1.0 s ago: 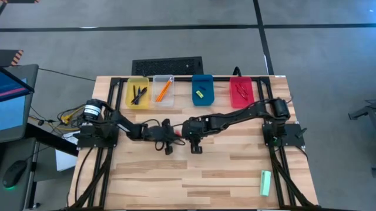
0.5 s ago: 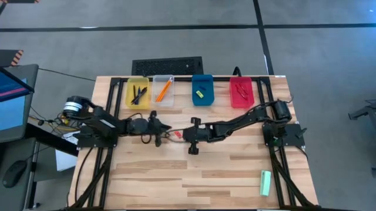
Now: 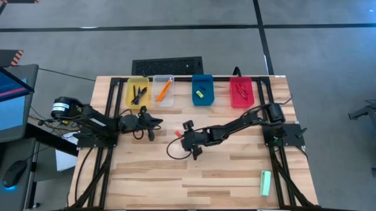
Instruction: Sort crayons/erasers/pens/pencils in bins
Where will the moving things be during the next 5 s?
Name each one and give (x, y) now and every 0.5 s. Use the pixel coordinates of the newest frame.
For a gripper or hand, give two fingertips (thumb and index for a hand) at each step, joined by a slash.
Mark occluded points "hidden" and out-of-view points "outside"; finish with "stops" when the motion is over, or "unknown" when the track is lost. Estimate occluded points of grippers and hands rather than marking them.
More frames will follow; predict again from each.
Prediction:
small red eraser: (178, 134) (178, 134) (177, 133) (177, 132) (178, 131) (179, 128) hidden hidden hidden (200, 94) (200, 94)
robot's right gripper: (182, 140)/(181, 135) (182, 139)/(180, 135) (181, 136)/(179, 133) (180, 136)/(180, 136) (179, 135)/(179, 135) (180, 127)/(180, 127) (196, 94)/(196, 94) (200, 93)/(200, 93) (201, 94)/(201, 90) (201, 94)/(201, 94) (210, 110)/(210, 110)

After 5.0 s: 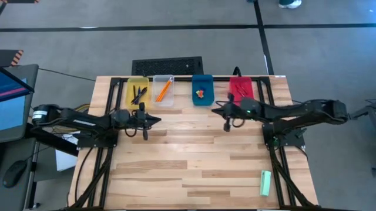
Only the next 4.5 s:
human hand: outside outside outside outside outside outside (22, 179)/(17, 166) (21, 179)/(19, 167) (23, 180)/(23, 168) (26, 182)/(25, 169)
robot's left gripper: (162, 120)/(162, 120) (155, 117)/(155, 117) (146, 114)/(146, 114) (145, 111)/(145, 111) stops
robot's right gripper: (210, 110)/(210, 110) (226, 114)/(226, 114) (236, 112)/(236, 112) (237, 109)/(237, 109) stops

